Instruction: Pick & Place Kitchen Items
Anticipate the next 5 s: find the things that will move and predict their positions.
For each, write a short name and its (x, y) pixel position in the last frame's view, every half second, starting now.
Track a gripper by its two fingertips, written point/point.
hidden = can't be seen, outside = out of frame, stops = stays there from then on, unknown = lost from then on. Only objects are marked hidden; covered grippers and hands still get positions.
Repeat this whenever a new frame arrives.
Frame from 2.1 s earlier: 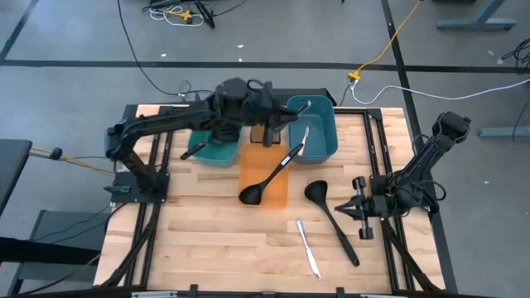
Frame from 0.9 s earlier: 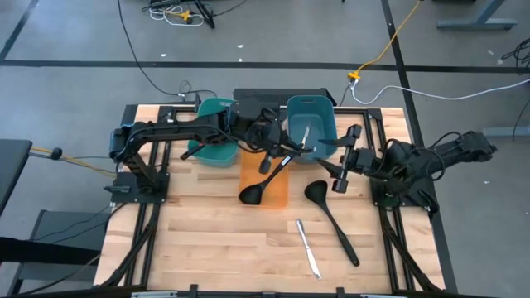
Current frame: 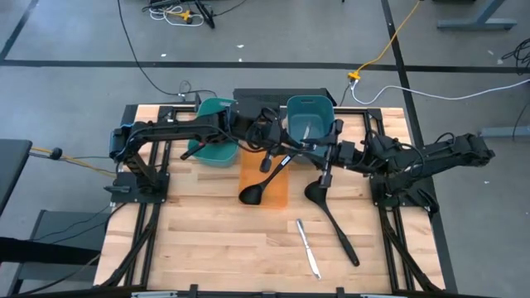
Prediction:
silver table knife: (303, 148) (304, 145) (310, 141) (320, 134) (330, 127) (326, 127) (322, 128) (319, 128) (320, 126) (322, 122) (325, 122)
blue plastic bin: (312, 129) (312, 129) (312, 129) (312, 129) (312, 129) (315, 129) (317, 129) (320, 129) (323, 130) stops
cream-handled knife: (304, 141) (304, 141) (304, 141) (304, 141) (304, 141) (307, 140) (310, 140) (313, 139) (316, 140) stops
robot's left gripper: (302, 148)/(301, 152) (303, 146)/(302, 150) (295, 140)/(294, 148) (238, 132)/(238, 132) (242, 168)/(242, 168) (247, 174)/(247, 177) (247, 176)/(247, 178) stops
robot's right gripper: (299, 149)/(301, 139) (300, 144)/(301, 138) (304, 140)/(306, 134) (309, 142)/(311, 136) (323, 122)/(326, 117) (311, 107)/(313, 103) (302, 110)/(304, 106) (300, 118)/(302, 115) (301, 119)/(303, 116) (303, 111)/(305, 108) (311, 114)/(313, 112)

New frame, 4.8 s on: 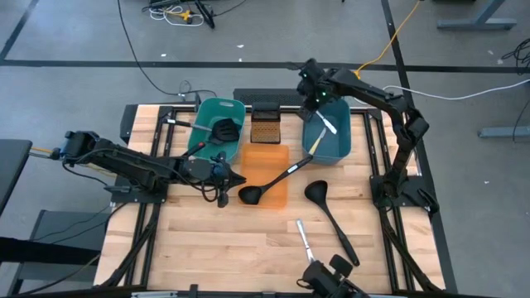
silver table knife: (323, 118) (327, 127) (327, 129) (329, 132) (335, 138) (337, 139) stops
blue plastic bin: (325, 130) (330, 131) (335, 132) (338, 133) (340, 133) stops
cream-handled knife: (319, 141) (321, 142) (326, 143) (330, 143) (332, 144) (334, 144) stops
robot's right gripper: (307, 108)/(309, 105) (313, 118)/(315, 115) (321, 127)/(323, 124) (320, 127)/(323, 124) (319, 128)/(321, 125) (318, 130)/(320, 127) (318, 132)/(320, 129) (321, 130)/(323, 126) (324, 129)/(326, 124) (326, 125)/(327, 123) (336, 104)/(336, 104)

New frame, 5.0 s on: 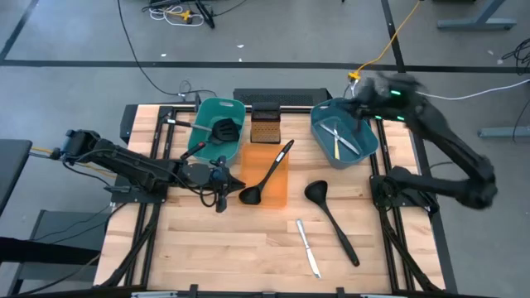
robot's left gripper: (246, 185)/(246, 187) (246, 184)/(246, 186) (246, 184)/(246, 186) (246, 184)/(246, 186) (246, 185)/(246, 187) (246, 184)/(246, 187) (246, 185)/(246, 187) (246, 185)/(246, 187) (246, 185)/(246, 187) (274, 202)/(273, 202) (307, 212)/(306, 214)
robot's right gripper: (336, 104)/(336, 104) (402, 135)/(402, 135) (402, 157)/(402, 157) (366, 145)/(366, 145) (346, 150)/(346, 150) (335, 168)/(335, 168) (335, 188)/(335, 188) (339, 204)/(339, 204) (339, 202)/(338, 202) (339, 193)/(339, 192) (336, 184)/(336, 184)

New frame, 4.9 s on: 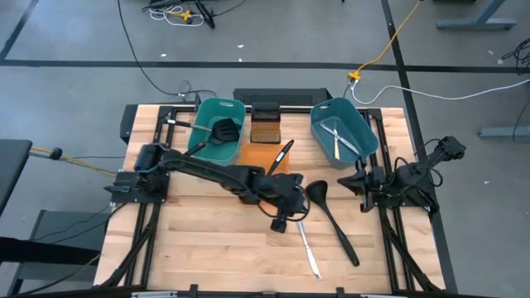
black ladle with white label: (266, 177) (266, 177) (266, 177) (266, 177) (266, 176) (268, 171) (268, 167) (265, 166) stops
plain black ladle: (330, 218) (330, 218) (330, 218) (330, 218) (330, 217) (331, 216) (332, 215) (332, 211) (327, 210) (309, 215) (291, 220)
robot's left gripper: (307, 212)/(306, 214) (316, 210)/(315, 212) (321, 196)/(317, 206) (319, 201)/(313, 210) (311, 192)/(305, 201) (313, 189)/(306, 196) (311, 192)/(304, 198) (311, 188)/(306, 191) (310, 188)/(309, 188) (306, 189)/(306, 189) (259, 209)/(259, 210)

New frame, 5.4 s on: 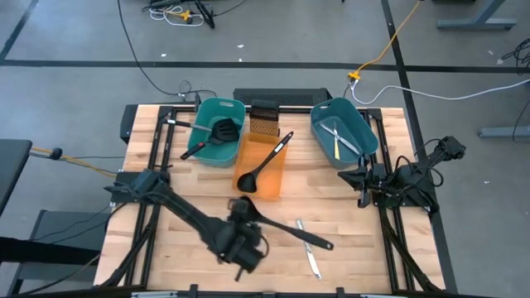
plain black ladle: (277, 224) (267, 181) (242, 191) (221, 203) (217, 215) (214, 218) (212, 220) (211, 222) (210, 222) (210, 221) (208, 216)
robot's left gripper: (241, 224)/(241, 224) (232, 194)/(232, 195) (205, 205)/(205, 206) (195, 217)/(195, 218) (186, 224)/(186, 224) (183, 224)/(183, 225) (179, 227)/(179, 229) (203, 213)/(203, 222) (226, 217)/(225, 231) (224, 218)/(222, 231) (223, 220)/(223, 224)

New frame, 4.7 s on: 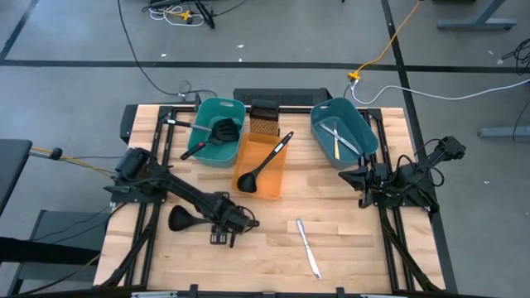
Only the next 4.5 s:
plain black ladle: (210, 221) (207, 212) (204, 204) (191, 191) (211, 172) (229, 149) (255, 142) (269, 142) (269, 148) (267, 150)
robot's left gripper: (224, 218)/(223, 228) (222, 224)/(222, 228) (227, 215)/(225, 220) (207, 184)/(206, 189) (216, 161)/(216, 166) (238, 136)/(240, 141) (267, 125)/(269, 129) (279, 130)/(282, 134) (279, 136)/(281, 138) (277, 138)/(279, 139)

